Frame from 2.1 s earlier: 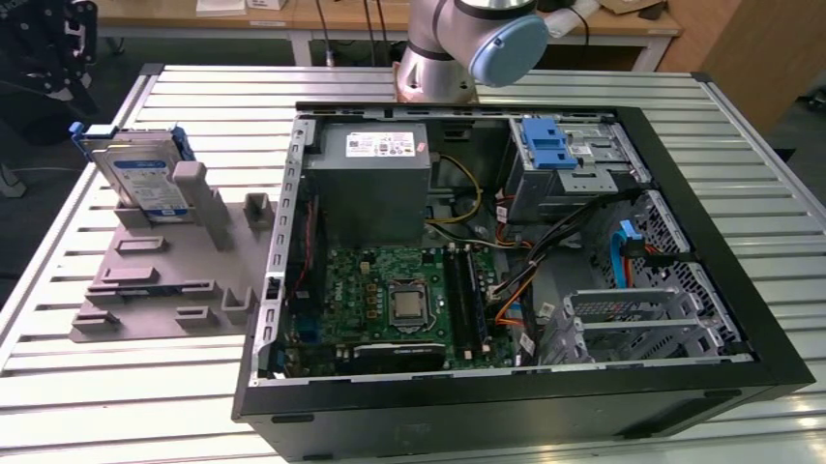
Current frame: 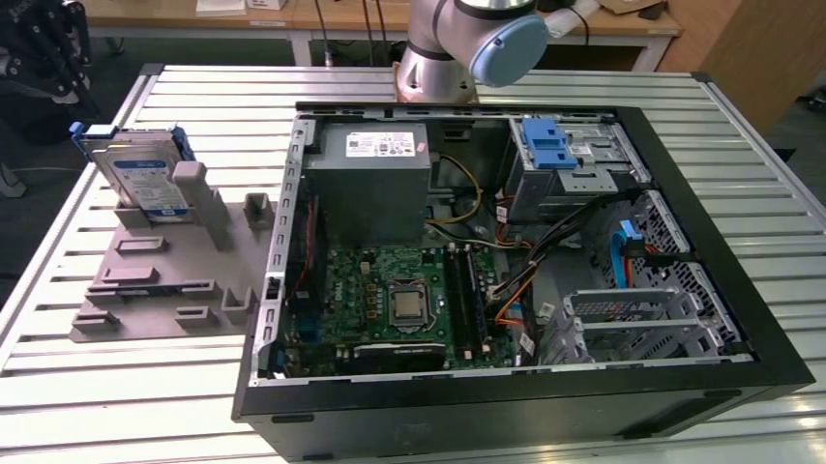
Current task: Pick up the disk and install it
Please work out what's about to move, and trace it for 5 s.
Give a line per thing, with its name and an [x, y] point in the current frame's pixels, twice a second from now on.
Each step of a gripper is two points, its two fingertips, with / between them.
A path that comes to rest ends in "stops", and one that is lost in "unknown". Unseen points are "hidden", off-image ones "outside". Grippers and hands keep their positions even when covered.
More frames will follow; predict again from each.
gripper: [93, 119]/[93, 119] [93, 119]/[93, 119] [95, 116]/[90, 122] [99, 110]/[86, 128] [101, 105]/[82, 131] [102, 103]/[80, 132] [102, 103]/[80, 132] [101, 103]/[80, 133] [102, 106]/[82, 135] [103, 110]/[84, 139] [104, 114]/[85, 144]

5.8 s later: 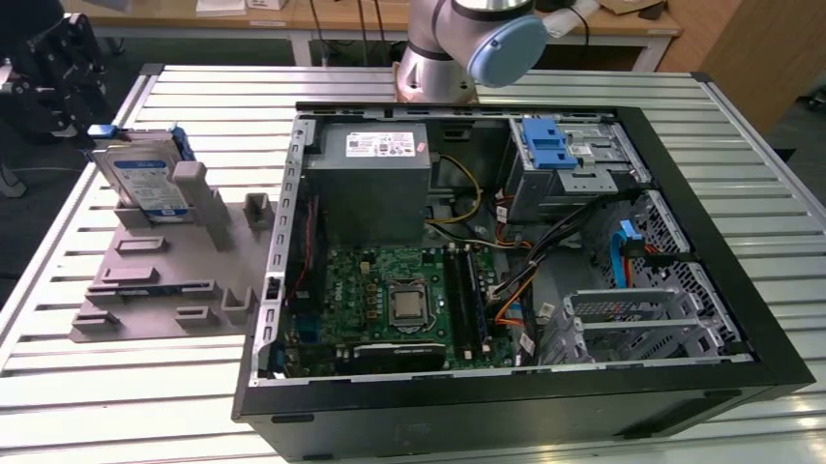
gripper: [108, 122]/[90, 151] [110, 128]/[92, 157] [111, 131]/[94, 160] [112, 131]/[94, 160] [112, 131]/[94, 160] [112, 132]/[94, 161] [114, 135]/[96, 164] [117, 140]/[99, 168] [117, 144]/[102, 167] stops

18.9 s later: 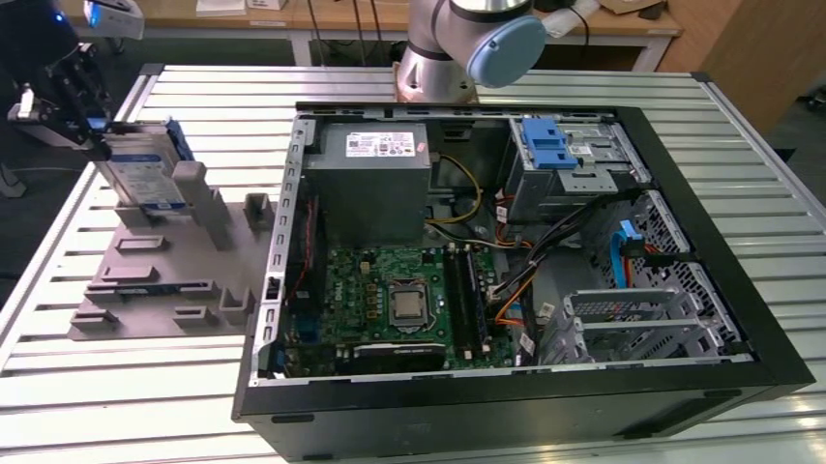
hard disk in blue caddy: [141, 168] [138, 164] [137, 162] [136, 161] [136, 159] [135, 159] stops
gripper: [111, 145]/[103, 161] [108, 140]/[99, 156] [107, 139]/[99, 155] [106, 137]/[97, 153] [106, 137]/[97, 152] [105, 136]/[96, 152] [105, 135]/[96, 151] stops

